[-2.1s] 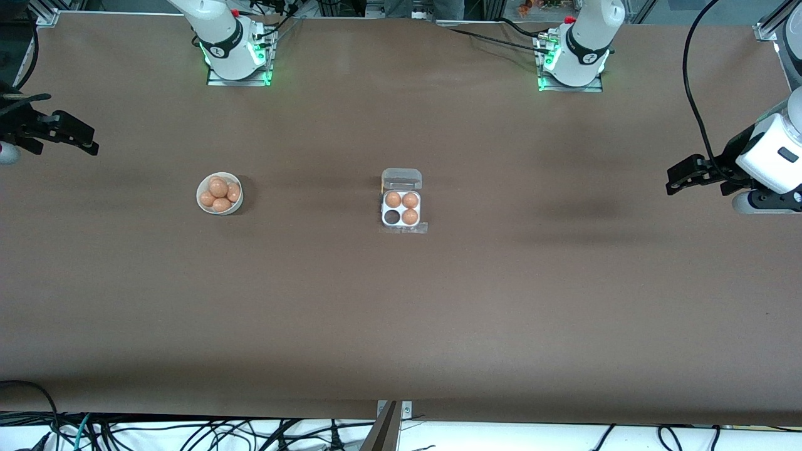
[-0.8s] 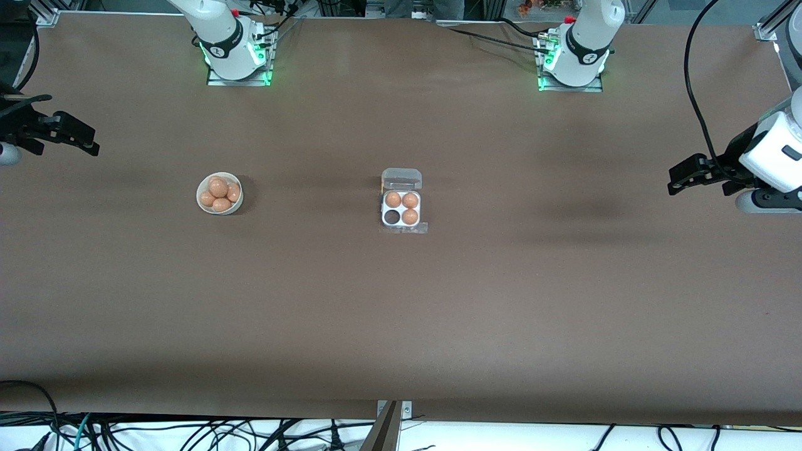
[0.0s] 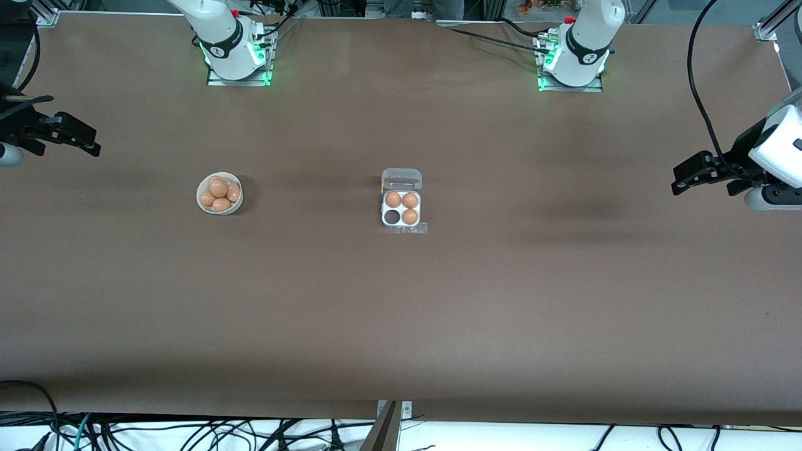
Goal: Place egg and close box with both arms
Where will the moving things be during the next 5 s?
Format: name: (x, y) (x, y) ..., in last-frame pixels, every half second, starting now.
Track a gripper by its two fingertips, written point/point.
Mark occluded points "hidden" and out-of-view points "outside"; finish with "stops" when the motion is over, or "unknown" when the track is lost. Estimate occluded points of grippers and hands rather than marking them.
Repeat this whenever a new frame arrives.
robot's right gripper: (46, 151)/(96, 152) (47, 151)/(97, 152) (49, 152)/(100, 153) (107, 176)/(152, 173) (164, 196)/(201, 193) (184, 195)/(218, 192) (196, 190)/(228, 188) (200, 189)/(231, 189) (204, 187)/(235, 189) stops

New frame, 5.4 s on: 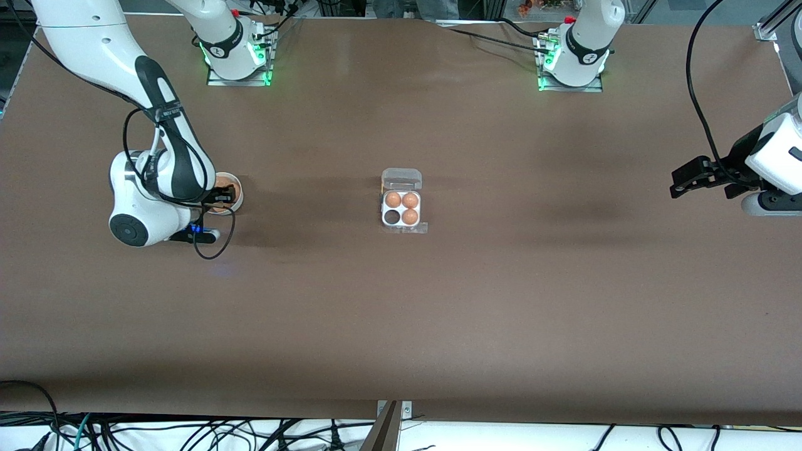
brown egg: (222, 185) (222, 185) (222, 185) (218, 184) (239, 191) (262, 198) (286, 205) (318, 223) (348, 247) (361, 234) (369, 222)
robot's right gripper: (213, 186)/(231, 187) (214, 186)/(230, 187) (214, 186)/(230, 187) (210, 185)/(227, 186) (220, 185)/(235, 187) (248, 197)/(262, 202) (279, 208)/(295, 210) (310, 229)/(328, 228) (339, 252)/(357, 245) (354, 242)/(370, 231) (348, 241)/(359, 225)

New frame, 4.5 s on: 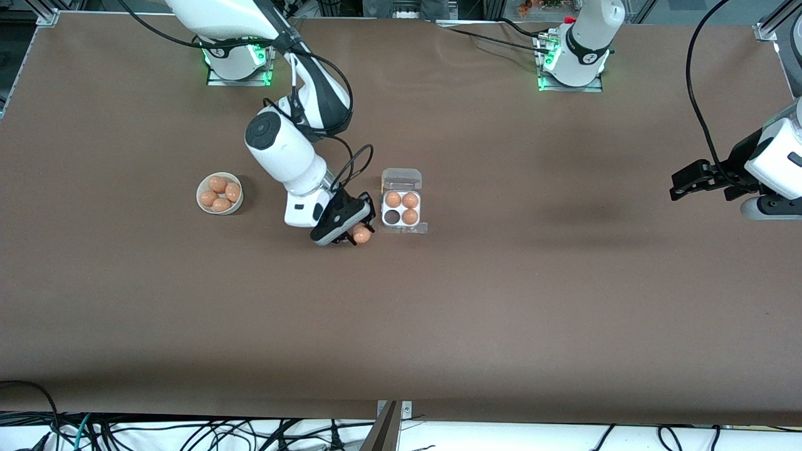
brown egg: (361, 234) (369, 222) (377, 210) (387, 203) (394, 204) (398, 210) (395, 216) stops
robot's left gripper: (674, 195)/(725, 194) (674, 195)/(725, 194) (674, 195)/(725, 194) (674, 195)/(725, 194) (674, 195)/(725, 194) (673, 195)/(724, 195) (672, 195)/(722, 195) (667, 195)/(718, 195) (597, 180)/(631, 182) (493, 150)/(501, 149) (437, 145)/(446, 143)
robot's right gripper: (354, 242)/(370, 231) (348, 241)/(359, 225) (373, 221)/(378, 203) (388, 212)/(391, 195) (394, 214)/(396, 197) (400, 218)/(402, 200) (398, 225)/(400, 209) (397, 235)/(402, 202) (342, 252)/(347, 216) (220, 236)/(246, 208) (144, 204)/(183, 211)

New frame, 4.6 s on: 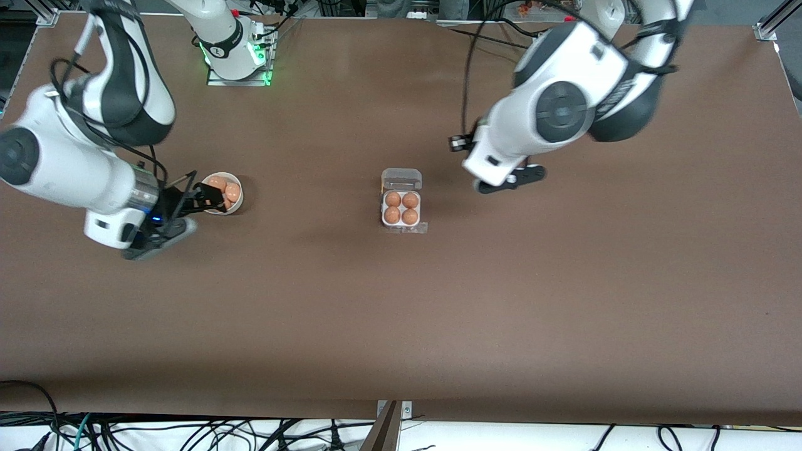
robot's left gripper: (467, 143)/(474, 141) (427, 149)/(436, 147) (410, 151)/(418, 149) (398, 154)/(406, 152) (396, 158)/(404, 156) (400, 172)/(409, 169) (402, 194)/(421, 187) (453, 249)/(491, 234) (554, 264)/(598, 254) (645, 256)/(698, 253) (700, 212)/(757, 211)
robot's right gripper: (190, 228)/(224, 209) (109, 193)/(149, 205) (66, 151)/(111, 162) (67, 154)/(113, 165) (69, 158)/(114, 168) (69, 158)/(114, 169) (69, 158)/(114, 169) (72, 160)/(117, 170) (72, 161)/(118, 171) (78, 171)/(124, 181) (92, 175)/(139, 182)

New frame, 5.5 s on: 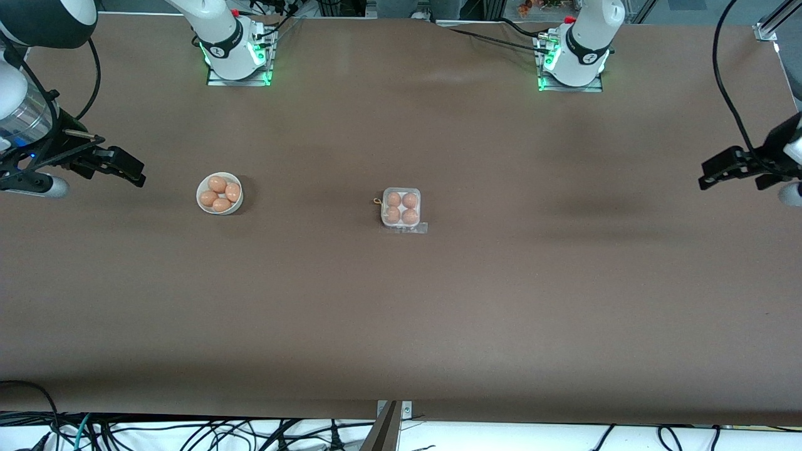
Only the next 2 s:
robot's left gripper: (704, 185)/(757, 184) (685, 181)/(737, 180) (691, 180)/(743, 179) (692, 180)/(744, 178) (681, 177)/(733, 177)

